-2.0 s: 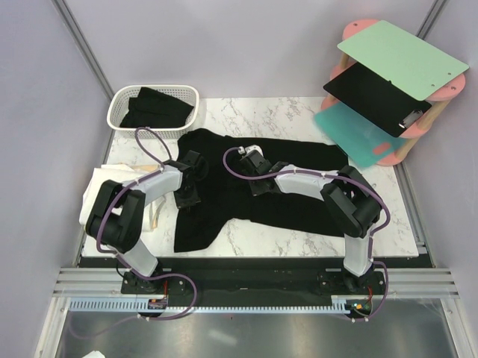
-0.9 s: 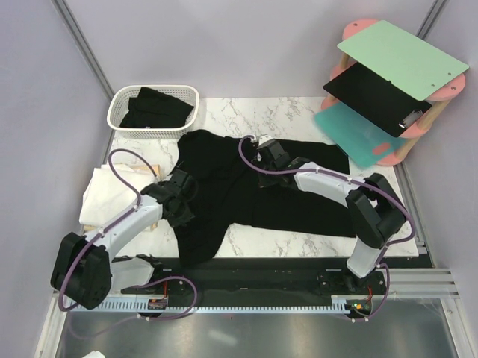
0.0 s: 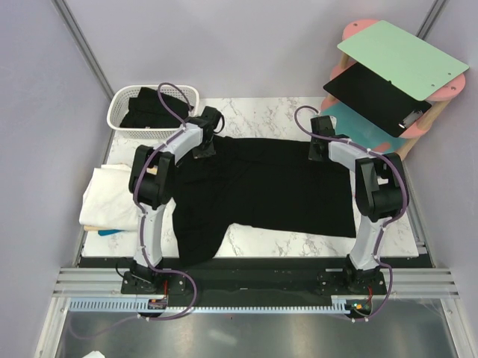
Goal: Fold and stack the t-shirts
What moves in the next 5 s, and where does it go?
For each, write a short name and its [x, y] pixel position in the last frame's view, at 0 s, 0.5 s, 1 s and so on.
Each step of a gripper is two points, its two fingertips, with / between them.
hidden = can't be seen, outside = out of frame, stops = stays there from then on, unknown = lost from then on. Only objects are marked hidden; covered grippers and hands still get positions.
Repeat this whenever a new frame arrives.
black t-shirt: [258, 189] [257, 185] [257, 185] [257, 185] [257, 185] [256, 185] [255, 185] [255, 184] [255, 184] [255, 183] [255, 178]
robot's left gripper: [202, 160]/[202, 160] [192, 161]/[192, 161] [181, 165]/[187, 164] [172, 216]/[189, 208] [186, 242]/[206, 235] [188, 254]/[208, 248] [190, 257]/[209, 252] [189, 265]/[205, 262] [195, 259]/[195, 259] [202, 247]/[202, 247] [203, 213]/[203, 213]
robot's right gripper: [317, 158]/[317, 158] [312, 148]/[312, 148] [313, 149]/[318, 150] [329, 177]/[351, 187] [340, 201]/[360, 215] [347, 209]/[347, 209] [343, 204]/[343, 204] [341, 199]/[341, 199] [339, 197]/[339, 197] [338, 202]/[338, 202] [342, 198]/[342, 198]

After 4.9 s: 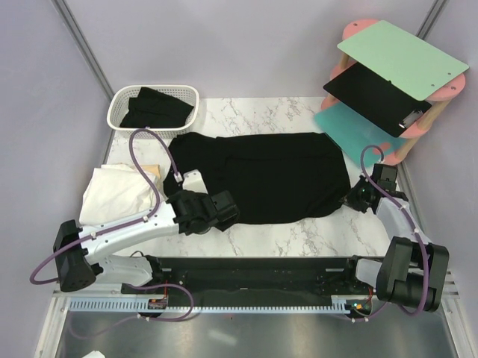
black t-shirt: [255, 179] [257, 171] [256, 168] [255, 165] [255, 164] [255, 163] [255, 163] [255, 163] [255, 163] [255, 173] [264, 171]
robot's left gripper: [205, 216]/[205, 216] [188, 189]/[188, 189] [191, 171]/[191, 171] [186, 156]/[186, 156] [189, 148]/[189, 148] [191, 140]/[195, 139] [175, 146]/[196, 142] [191, 169]/[191, 169] [196, 178]/[196, 178] [198, 175]/[198, 175] [208, 156]/[208, 156]
robot's right gripper: [341, 200]/[341, 200] [345, 182]/[345, 182] [343, 165]/[343, 165] [333, 164]/[333, 164] [332, 161]/[334, 162] [324, 153]/[340, 165] [317, 145]/[339, 153] [316, 162]/[316, 162] [314, 170]/[314, 170] [305, 196]/[305, 196] [287, 232]/[287, 232]

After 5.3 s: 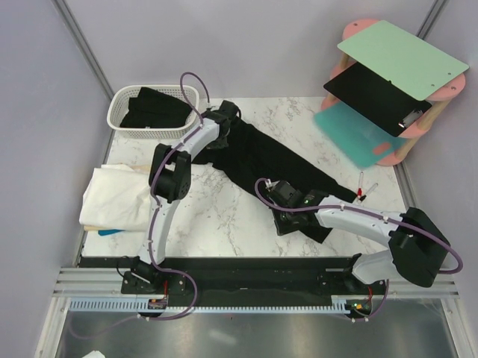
black t-shirt: [269, 169] [271, 170] [273, 170] [273, 170] [273, 170] [278, 170] [271, 170] [270, 176] [271, 182] stops
robot's left gripper: [214, 150]/[214, 150] [219, 140]/[219, 140] [258, 200]/[258, 200] [281, 212]/[281, 212] [293, 205]/[293, 205] [287, 208]/[287, 208] [250, 208]/[250, 208] [228, 222]/[228, 222] [244, 219]/[244, 219] [257, 230]/[257, 230] [250, 229]/[250, 229]
robot's right gripper: [278, 233]/[278, 233] [263, 157]/[263, 157] [248, 134]/[248, 134] [245, 136]/[245, 136] [250, 135]/[250, 135] [266, 129]/[266, 129] [275, 127]/[275, 127] [279, 131]/[279, 131] [286, 144]/[286, 144] [284, 153]/[292, 155] [284, 198]/[292, 200]

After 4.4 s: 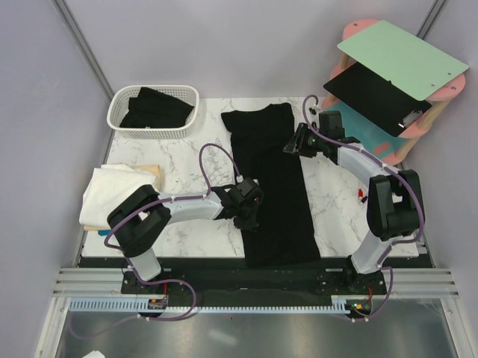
robot's left gripper: [257, 229]/[257, 229] [251, 229]/[251, 229] [238, 212]/[249, 211] [208, 201]/[230, 197] [205, 201]/[226, 197] [203, 205]/[224, 202] [203, 206]/[224, 203] [203, 206]/[224, 203] [203, 212]/[225, 208] [203, 215]/[224, 212] [202, 220]/[222, 217]
robot's right gripper: [285, 150]/[292, 152] [285, 197]/[293, 200] [270, 184]/[277, 186] [251, 168]/[257, 170] [254, 168]/[260, 169] [256, 168]/[256, 168] [265, 162]/[265, 162] [267, 170]/[277, 171] [278, 189]/[291, 190] [279, 235]/[290, 235] [272, 247]/[282, 246]

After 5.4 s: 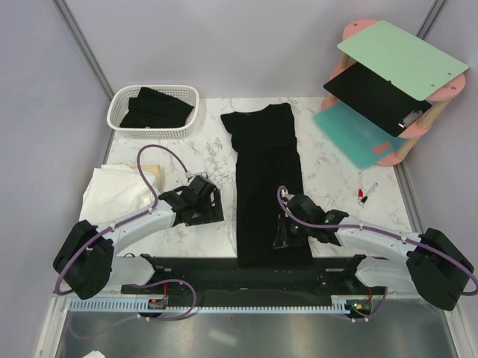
robot's left gripper: [202, 221]/[222, 218] [201, 222]/[222, 219] [202, 223]/[222, 220] [202, 223]/[222, 220] [222, 237]/[241, 237] [246, 250]/[263, 252] [238, 252]/[257, 252] [250, 238]/[250, 238] [256, 240]/[256, 240] [245, 237]/[245, 237] [226, 231]/[244, 233]
robot's right gripper: [273, 247]/[274, 247] [275, 245]/[275, 245] [284, 262]/[284, 262] [282, 265]/[291, 264] [291, 244]/[305, 244] [300, 244]/[314, 245] [299, 243]/[314, 244] [290, 233]/[306, 233] [282, 219]/[305, 219] [284, 223]/[309, 224] [290, 246]/[310, 247]

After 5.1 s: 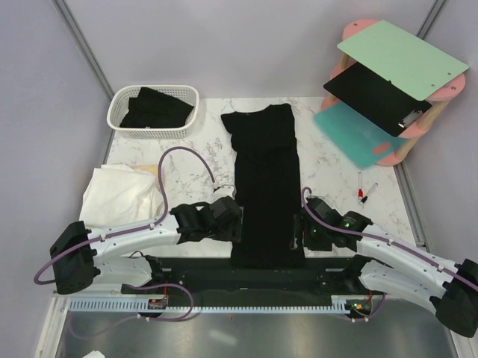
black t-shirt: [265, 186] [265, 186] [265, 186] [265, 186] [265, 184] [264, 181] [264, 168] [265, 161] [265, 158] [266, 155] [269, 153]
robot's left gripper: [224, 233]/[242, 235] [213, 251]/[231, 252] [227, 251]/[242, 251] [229, 259]/[242, 260] [232, 260]/[232, 260] [232, 249]/[232, 249] [239, 221]/[239, 221] [233, 197]/[233, 197] [238, 180]/[238, 180] [241, 168]/[241, 168] [221, 165]/[243, 163]
robot's right gripper: [290, 247]/[309, 249] [294, 261]/[308, 262] [291, 260]/[303, 262] [292, 260]/[298, 261] [293, 258]/[293, 258] [289, 244]/[289, 244] [289, 214]/[289, 214] [293, 193]/[293, 193] [290, 184]/[290, 184] [289, 172]/[289, 172] [288, 149]/[307, 157]

